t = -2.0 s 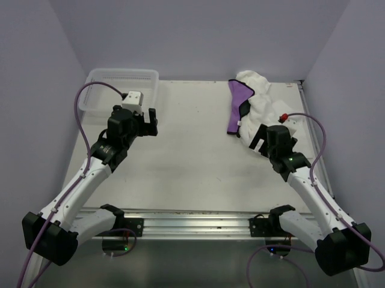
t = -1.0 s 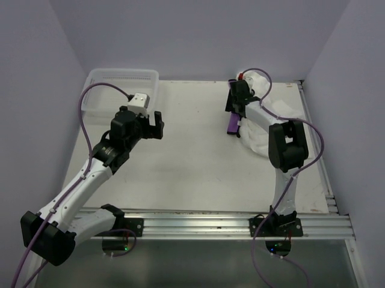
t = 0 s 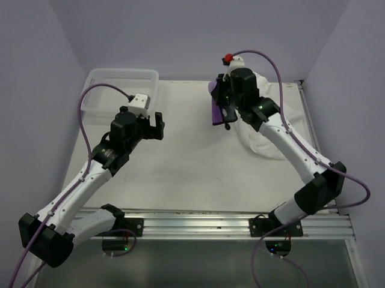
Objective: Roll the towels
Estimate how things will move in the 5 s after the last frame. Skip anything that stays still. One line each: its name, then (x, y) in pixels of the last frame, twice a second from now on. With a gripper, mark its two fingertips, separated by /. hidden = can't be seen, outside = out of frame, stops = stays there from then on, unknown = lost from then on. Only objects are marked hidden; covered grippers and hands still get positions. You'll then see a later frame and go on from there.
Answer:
purple and dark grey towel: (223, 104) (209, 133) (199, 156) (199, 156) (199, 156) (199, 156) (199, 156) (198, 157) (198, 162) (202, 164) (204, 164)
white towel: (268, 119) (268, 119) (268, 119) (272, 112) (275, 112) stops
robot's left gripper: (142, 119)/(164, 123) (140, 118)/(162, 122) (155, 123)/(175, 130) (161, 126)/(180, 133) (171, 131)/(188, 139) (194, 147)/(210, 157) (194, 150)/(207, 158) (193, 161)/(193, 162) (173, 168)/(174, 168) (162, 176)/(169, 175) (185, 137)/(203, 140)
robot's right gripper: (214, 93)/(214, 93) (215, 145)/(227, 144) (241, 143)/(247, 145) (249, 115)/(257, 119) (243, 122)/(254, 128) (229, 137)/(238, 140) (218, 149)/(227, 151) (219, 151)/(219, 151) (225, 151)/(225, 151) (234, 153)/(234, 153) (234, 150)/(234, 150)

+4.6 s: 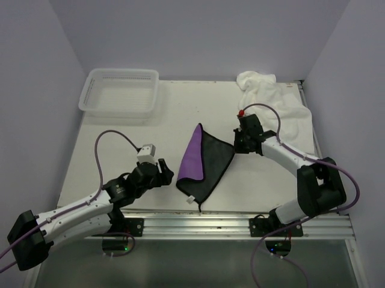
purple and dark grey towel: (204, 164) (204, 165) (204, 166) (204, 166) (203, 163) (205, 152) (209, 148) (205, 155) (200, 163) stops
robot's left gripper: (160, 173)/(173, 172) (192, 131)/(209, 134) (198, 125)/(214, 129) (196, 128)/(205, 131) (195, 125)/(195, 125) (178, 121)/(178, 121) (168, 131)/(168, 131) (166, 138)/(166, 138) (164, 142)/(164, 142) (173, 143)/(173, 143) (170, 136)/(171, 136)
robot's right gripper: (234, 150)/(234, 150) (235, 152)/(235, 152) (234, 154)/(234, 154) (234, 155)/(234, 155) (233, 154)/(233, 154) (231, 133)/(231, 133) (237, 128)/(237, 128) (241, 143)/(241, 143) (241, 151)/(241, 151) (229, 144)/(229, 144) (225, 138)/(225, 138)

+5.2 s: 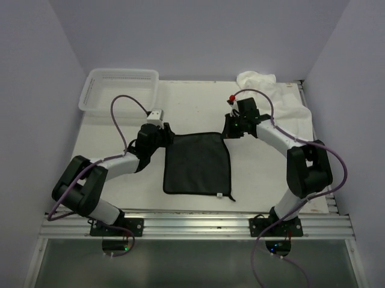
purple and dark grey towel: (197, 164) (198, 163) (199, 162) (199, 162) (199, 162) (199, 164) (199, 168) (200, 173) (201, 177) stops
robot's left gripper: (166, 133)/(174, 134) (171, 124)/(179, 125) (167, 137)/(173, 137) (167, 138)/(171, 138) (170, 139)/(170, 139) (167, 137)/(167, 137) (164, 146)/(164, 146) (164, 154)/(164, 154) (168, 164)/(168, 164) (167, 166)/(167, 166) (167, 170)/(167, 170)
robot's right gripper: (222, 137)/(222, 137) (222, 131)/(222, 131) (222, 132)/(222, 132) (222, 133)/(222, 133) (222, 134)/(222, 134) (227, 135)/(227, 135) (231, 148)/(231, 148) (232, 157)/(232, 157) (235, 167)/(235, 167) (237, 173)/(237, 173) (238, 175)/(238, 175)

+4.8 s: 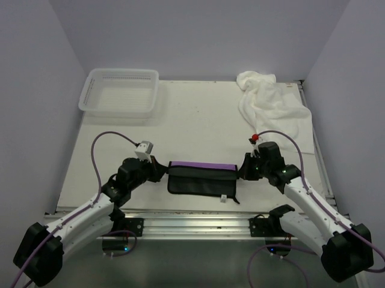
robot's left gripper: (167, 167)/(167, 167) (167, 172)/(167, 172) (168, 174)/(168, 174) (167, 175)/(170, 175) (165, 168)/(175, 171) (164, 166)/(175, 167) (170, 162)/(173, 162) (168, 157)/(170, 157) (170, 151)/(181, 152) (171, 168)/(178, 169) (172, 165)/(179, 166)
robot's right gripper: (238, 174)/(238, 174) (237, 177)/(238, 177) (236, 178)/(241, 178) (231, 181)/(237, 181) (232, 180)/(238, 181) (232, 175)/(238, 175) (231, 168)/(232, 168) (228, 159)/(232, 159) (230, 161)/(238, 162) (233, 176)/(239, 176) (233, 175)/(235, 175)

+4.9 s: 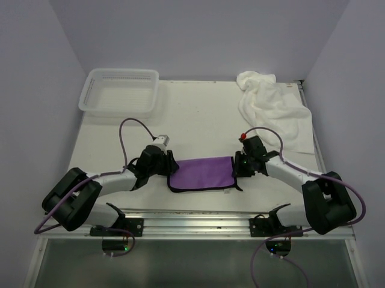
purple and dark grey towel: (202, 175) (204, 172) (209, 170) (200, 171) (195, 173) (190, 176) (189, 178) stops
robot's left gripper: (172, 165)/(179, 166) (171, 154)/(183, 155) (162, 161)/(178, 162) (167, 168)/(168, 168) (171, 173)/(171, 173) (173, 172)/(173, 172) (172, 174)/(172, 174) (172, 175)/(172, 175) (168, 171)/(168, 171) (167, 177)/(167, 177) (168, 177)/(168, 177)
robot's right gripper: (232, 175)/(235, 175) (238, 170)/(238, 170) (239, 162)/(239, 162) (221, 160)/(221, 160) (199, 166)/(199, 166) (184, 173)/(184, 173) (179, 174)/(179, 174) (175, 178)/(175, 178) (175, 177)/(175, 177) (175, 177)/(175, 177) (172, 179)/(172, 179)

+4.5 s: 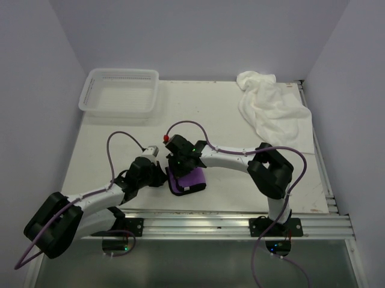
robot's left gripper: (167, 177)/(167, 177) (168, 177)/(168, 177) (168, 176)/(168, 176) (164, 172)/(164, 172) (170, 162)/(170, 162) (173, 164)/(173, 164) (170, 167)/(170, 167) (171, 167)/(171, 167) (171, 166)/(171, 166) (169, 163)/(171, 163) (159, 143)/(177, 144)
robot's right gripper: (175, 177)/(175, 177) (172, 179)/(172, 179) (169, 182)/(173, 180) (168, 176)/(176, 173) (191, 168)/(192, 168) (195, 160)/(195, 160) (193, 164)/(194, 164) (193, 162)/(195, 162) (200, 183)/(201, 182) (195, 177)/(200, 175) (203, 181)/(212, 181)

